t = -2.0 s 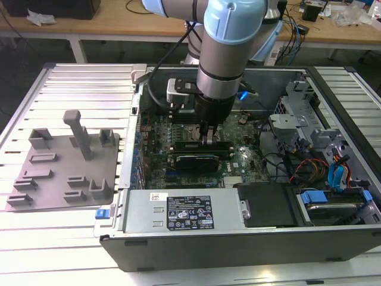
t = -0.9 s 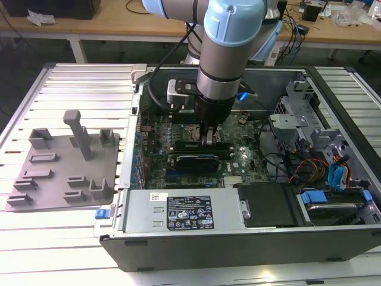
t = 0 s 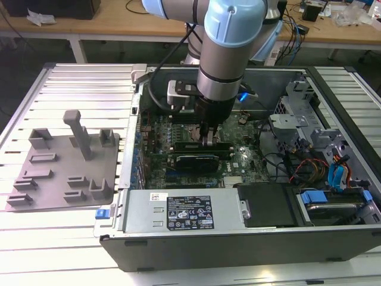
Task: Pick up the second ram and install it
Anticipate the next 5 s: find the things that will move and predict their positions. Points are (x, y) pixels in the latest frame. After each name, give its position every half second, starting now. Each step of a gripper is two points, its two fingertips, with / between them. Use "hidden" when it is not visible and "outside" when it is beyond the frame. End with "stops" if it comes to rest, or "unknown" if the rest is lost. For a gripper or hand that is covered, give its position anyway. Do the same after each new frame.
robot gripper: (203, 147)/(203, 144) (203, 144)/(203, 140) (204, 141)/(204, 137) (204, 138)/(204, 133) (205, 136)/(205, 130) (209, 137)/(208, 131) (214, 139)/(213, 133) (221, 143)/(221, 137) (224, 144)/(224, 139) (219, 143)/(218, 138) (207, 143)/(207, 137)

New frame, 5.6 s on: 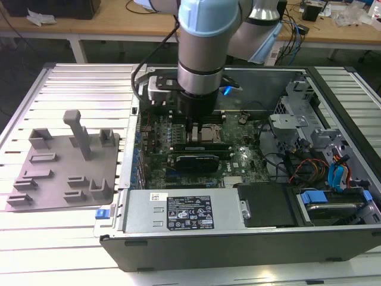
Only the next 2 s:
robot gripper: (190, 143)/(190, 138) (186, 145)/(186, 140) (193, 144)/(193, 138) (199, 140)/(199, 134) (203, 134)/(203, 128)

